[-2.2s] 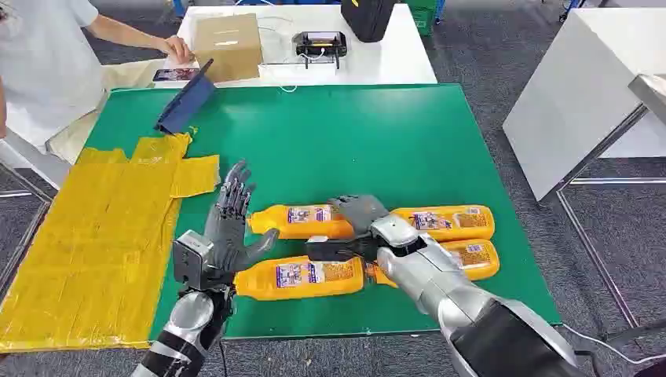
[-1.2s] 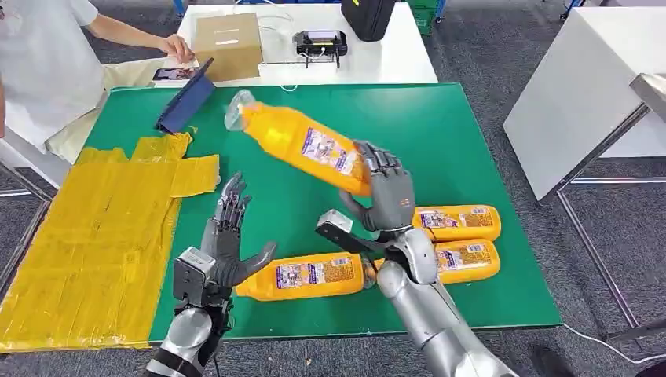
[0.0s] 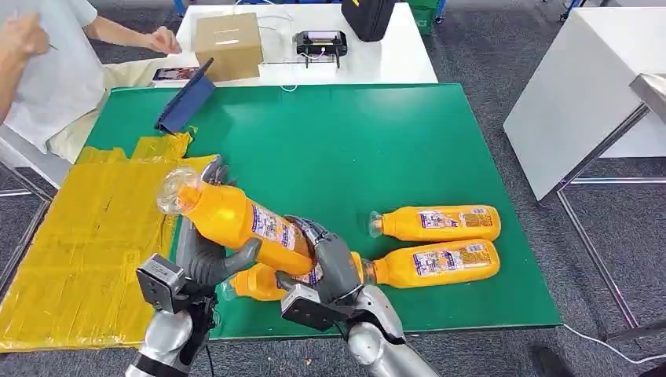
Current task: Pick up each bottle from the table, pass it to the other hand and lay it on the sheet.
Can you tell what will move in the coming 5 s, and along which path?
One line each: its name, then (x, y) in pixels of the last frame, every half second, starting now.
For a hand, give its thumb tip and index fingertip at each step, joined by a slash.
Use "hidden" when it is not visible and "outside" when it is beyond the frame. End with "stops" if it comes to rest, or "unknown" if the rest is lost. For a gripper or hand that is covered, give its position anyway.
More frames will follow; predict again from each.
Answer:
orange detergent bottle: (241, 224) (240, 230) (243, 232) (233, 215) (202, 175) (172, 181) (153, 207) (155, 208) (155, 214) stops
left robot hand: (258, 242)/(220, 156) (260, 245)/(232, 167) (264, 246)/(253, 188) (258, 228)/(251, 179) (236, 190)/(233, 138) (212, 189)/(214, 146) (193, 212)/(197, 179) (195, 216)/(194, 182) (219, 206)/(191, 160) (216, 195)/(166, 139) (222, 198)/(164, 132)
right robot hand: (279, 275)/(286, 218) (275, 279)/(281, 221) (274, 281)/(280, 222) (277, 277)/(286, 212) (279, 270)/(297, 193) (271, 267)/(288, 186) (262, 270)/(270, 188) (261, 276)/(263, 196) (272, 278)/(278, 210) (283, 281)/(290, 227) (291, 285)/(294, 235)
person's left-side hand: (40, 17)/(48, 40) (81, 45)/(88, 47) (85, 53)/(92, 55) (87, 59)/(94, 62) outside outside outside outside outside outside outside
person's right-side hand: (169, 50)/(179, 51) (104, 35)/(114, 37) (108, 45)/(118, 46) (121, 64)/(132, 66) (136, 80)/(149, 81) (120, 83)/(132, 85) stops

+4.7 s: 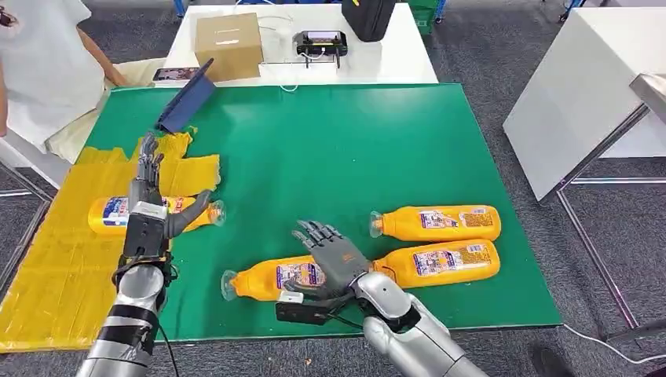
orange detergent bottle: (155, 215) (155, 215) (155, 215) (155, 215) (155, 215) (155, 215) (147, 207) (114, 160) (105, 94) stops
orange detergent bottle: (296, 277) (295, 273) (292, 262) (298, 258) (304, 256) (306, 256) (305, 257) (304, 257) (304, 257) (305, 256) (325, 208)
orange detergent bottle: (433, 263) (433, 263) (429, 262) (434, 265) (439, 265) (441, 266) (441, 266) (441, 265) (438, 263) (438, 263) (450, 266)
left robot hand: (208, 193)/(151, 134) (232, 202)/(173, 130) (245, 205)/(190, 130) (246, 205)/(191, 131) (246, 206)/(192, 131) (247, 209)/(192, 134) (245, 211)/(191, 138) (245, 212)/(192, 139) (247, 211)/(194, 137) (248, 211)/(195, 137) (248, 221)/(195, 150)
right robot hand: (285, 283)/(292, 232) (295, 286)/(296, 236) (292, 279)/(295, 235) (295, 274)/(295, 235) (294, 275)/(300, 227) (289, 274)/(302, 226) (292, 284)/(299, 231) (297, 286)/(297, 232) (302, 282)/(295, 234) (303, 279)/(297, 233) (327, 240)/(340, 188)
person's left-side hand: outside outside outside outside (76, 51)/(84, 55) (80, 53)/(87, 58) (81, 107)/(89, 122) (107, 143)/(109, 179) (109, 108)/(129, 123) (90, 60)/(98, 66) (86, 66)/(96, 72)
person's right-side hand: (115, 83)/(127, 85) (115, 83)/(127, 85) (118, 87)/(129, 90) (119, 87)/(130, 90) (102, 64)/(111, 68) (88, 49)/(94, 55) (81, 41)/(88, 47) (96, 45)/(105, 50) (99, 41)/(106, 47) (98, 47)/(105, 52) (113, 52)/(123, 57)

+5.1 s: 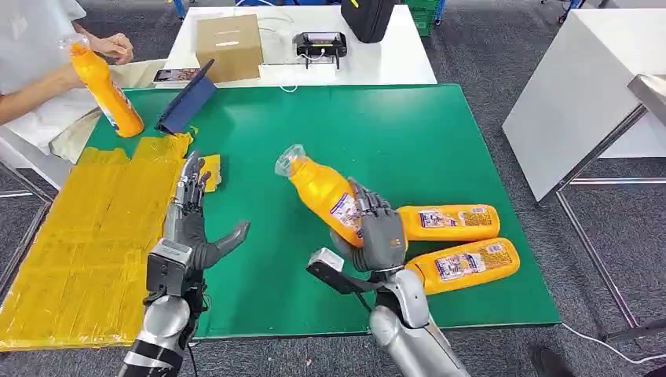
orange detergent bottle: (329, 198) (380, 182) (323, 202) (311, 200) (298, 197) (305, 200) (322, 204) (331, 203) (330, 204) (322, 206) (301, 212)
left robot hand: (248, 223)/(196, 152) (281, 249)/(255, 168) (296, 268)/(281, 180) (288, 266)/(270, 182) (278, 261)/(256, 179) (278, 257)/(258, 178) (284, 252)/(268, 174) (288, 253)/(273, 175) (288, 254)/(275, 176) (290, 255)/(273, 179) (290, 255)/(270, 187)
right robot hand: (332, 232)/(349, 179) (366, 213)/(414, 165) (324, 235)/(347, 179) (310, 231)/(331, 177) (299, 230)/(316, 177) (303, 231)/(323, 178) (318, 231)/(341, 176) (323, 229)/(350, 176) (322, 231)/(350, 178) (317, 235)/(341, 181) (302, 243)/(320, 187)
person's right-side hand: (117, 53)/(127, 58) (133, 67)/(143, 73) (128, 52)/(139, 57) (112, 57)/(121, 62) (108, 52)/(115, 58) (110, 49)/(119, 55) (122, 48)/(133, 54) (136, 49)/(145, 54) (161, 51)/(172, 54) (168, 50)/(180, 52) (167, 50)/(180, 53)

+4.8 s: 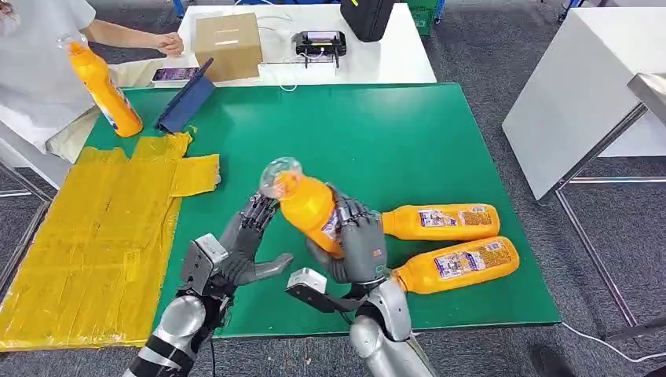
orange detergent bottle: (310, 208) (289, 217) (267, 225) (247, 228) (233, 205) (218, 183) (177, 200) (128, 227) stops
left robot hand: (291, 257)/(270, 184) (288, 252)/(271, 190) (285, 248)/(272, 196) (280, 239)/(269, 196) (265, 215)/(249, 174) (251, 191)/(230, 151) (212, 209)/(198, 170) (166, 237)/(162, 200) (178, 234)/(171, 196) (189, 231)/(179, 192) (203, 245)/(173, 180)
right robot hand: (308, 240)/(329, 184) (294, 249)/(307, 191) (279, 259)/(284, 198) (269, 265)/(271, 203) (276, 260)/(292, 196) (284, 254)/(314, 189) (320, 246)/(346, 180) (364, 236)/(381, 171) (382, 237)/(397, 174) (400, 238)/(412, 177) (429, 236)/(439, 181)

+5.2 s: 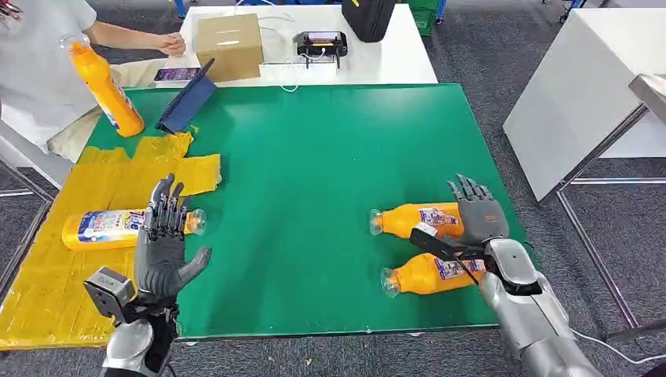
orange detergent bottle: (131, 228) (131, 228) (131, 228) (131, 228) (122, 233) (54, 157) (50, 62) (96, 65) stops
orange detergent bottle: (437, 220) (437, 218) (438, 216) (438, 215) (422, 186) (381, 175) (335, 190) (254, 240) (250, 248) (253, 247) (253, 243)
orange detergent bottle: (453, 267) (454, 270) (456, 274) (458, 277) stops
left robot hand: (208, 250)/(171, 175) (218, 252)/(183, 171) (228, 253)/(196, 167) (238, 255)/(208, 164) (249, 264)/(222, 175) (266, 268)/(243, 179) (275, 266)/(253, 175) (267, 254)/(238, 160) (271, 257)/(236, 164) (275, 254)/(262, 204) (278, 251)/(261, 212)
right robot hand: (441, 235)/(450, 182) (437, 234)/(443, 187) (433, 233)/(437, 193) (429, 231)/(431, 198) (413, 207)/(417, 163) (373, 202)/(384, 148) (332, 220)/(341, 160) (264, 270)/(262, 211) (259, 275)/(252, 219) (260, 276)/(255, 218) (260, 274)/(258, 216)
person's left-side hand: outside outside outside (80, 57)/(92, 62) (88, 166)/(80, 190) (65, 142)/(71, 170) (79, 85)/(93, 100) (88, 80)/(102, 96) (62, 25)/(61, 17) outside outside
person's right-side hand: (169, 51)/(181, 53) (143, 49)/(154, 52) (118, 48)/(128, 51) (93, 46)/(101, 50) (79, 73)/(88, 80) (84, 76)/(95, 82) (102, 67)/(112, 71) (106, 58)/(114, 64) (108, 50)/(118, 55) (107, 42)/(115, 47) (117, 43)/(125, 49)

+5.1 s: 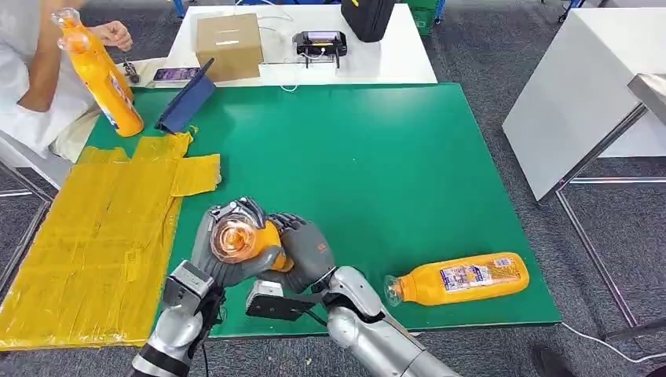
orange detergent bottle: (253, 243) (211, 232) (170, 221) (134, 225) (114, 243) (123, 236) stops
left robot hand: (279, 250)/(261, 213) (252, 238)/(242, 203) (224, 226)/(224, 193) (196, 228)/(199, 195) (173, 242)/(171, 207) (181, 222)/(156, 182) (188, 215)/(131, 166) (174, 227)/(99, 166) (188, 238)/(118, 171) (195, 241)/(127, 172) (198, 243)/(130, 172)
right robot hand: (260, 274)/(259, 216) (297, 263)/(314, 201) (334, 252)/(369, 186) (362, 249)/(403, 181) (374, 261)/(402, 192) (373, 284)/(385, 212) (395, 300)/(392, 233) (432, 327)/(424, 260) (479, 317)/(475, 254) (489, 303)/(489, 241) (489, 290)/(492, 229)
person's left-side hand: outside outside outside (82, 63)/(91, 72) (82, 67)/(91, 76) (71, 70)/(75, 77) (59, 61)/(63, 68) outside outside outside outside
person's right-side hand: (119, 43)/(127, 49) (121, 48)/(130, 53) (124, 52)/(133, 57) (120, 54)/(129, 59) (122, 53)/(132, 59) (175, 57)/(192, 58) (178, 54)/(191, 53) stops

